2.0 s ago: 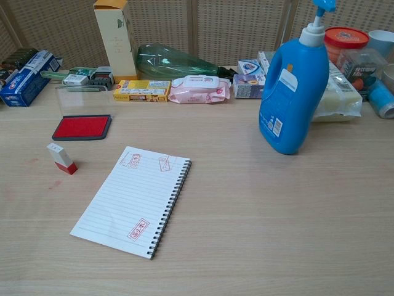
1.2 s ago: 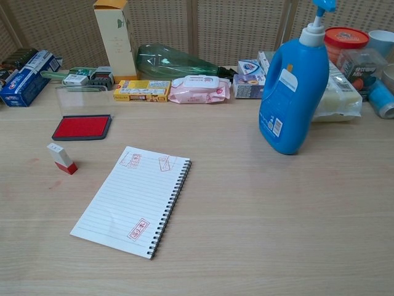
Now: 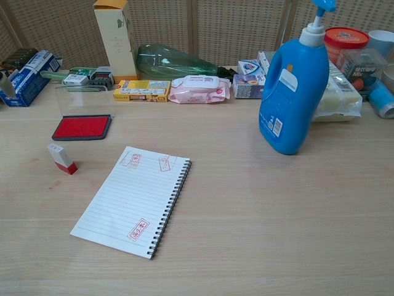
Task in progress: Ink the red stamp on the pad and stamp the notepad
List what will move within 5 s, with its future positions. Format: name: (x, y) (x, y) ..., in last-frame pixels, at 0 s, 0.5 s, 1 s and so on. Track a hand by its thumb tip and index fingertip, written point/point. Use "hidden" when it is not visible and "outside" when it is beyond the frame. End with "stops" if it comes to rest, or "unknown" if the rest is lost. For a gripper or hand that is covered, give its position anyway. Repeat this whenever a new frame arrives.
white and red stamp: (62, 158) (62, 158) (62, 158) (62, 158) (62, 158) (62, 158) (62, 158) (63, 158) (65, 154) (62, 147) (57, 115)
grey robot hand: (0, 114)/(13, 96) (13, 135)/(34, 120) (30, 145)/(49, 130) (39, 149)/(56, 136) (47, 150)/(63, 136) (49, 152)/(64, 139) (52, 152)/(68, 140) (54, 153)/(67, 145) (54, 151)/(64, 147) (51, 144)/(60, 141) (47, 111)/(57, 108)

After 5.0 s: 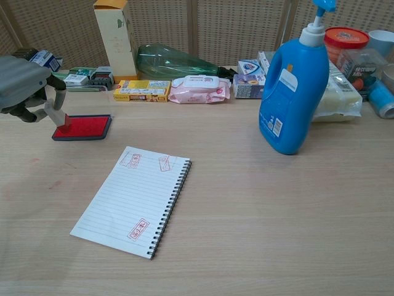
white and red stamp: (57, 115) (65, 112) (68, 113) (73, 117) (75, 120) (75, 121) (79, 112) (85, 129) (81, 176) (77, 207) (80, 216)
grey robot hand: (47, 111)/(57, 108) (56, 107)/(65, 105) (60, 109)/(68, 106) (65, 112)/(74, 109) (68, 116)/(76, 113) (69, 118)/(77, 117) (70, 108)/(79, 106) (72, 124)/(84, 123) (66, 169)/(80, 171) (63, 200)/(76, 202) (68, 208)/(80, 213)

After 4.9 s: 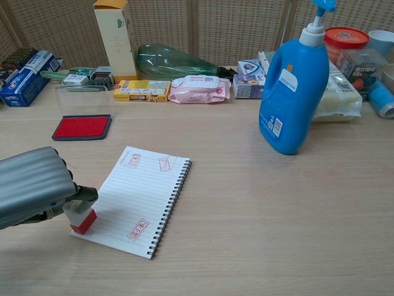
white and red stamp: (79, 215) (84, 217) (84, 217) (76, 190) (63, 158) (54, 143) (57, 148) (61, 156) (62, 157) (62, 156) (64, 160)
grey robot hand: (67, 207)/(79, 212) (73, 212)/(84, 217) (72, 212)/(85, 216) (62, 186)/(77, 188) (49, 154)/(64, 155) (43, 139)/(55, 139) (48, 143)/(59, 143) (52, 149)/(63, 148) stops

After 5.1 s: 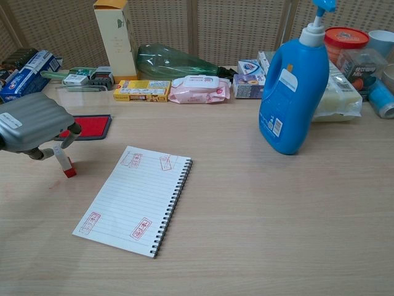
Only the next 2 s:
grey robot hand: (54, 151)/(63, 147) (48, 145)/(60, 139) (32, 128)/(44, 120) outside outside

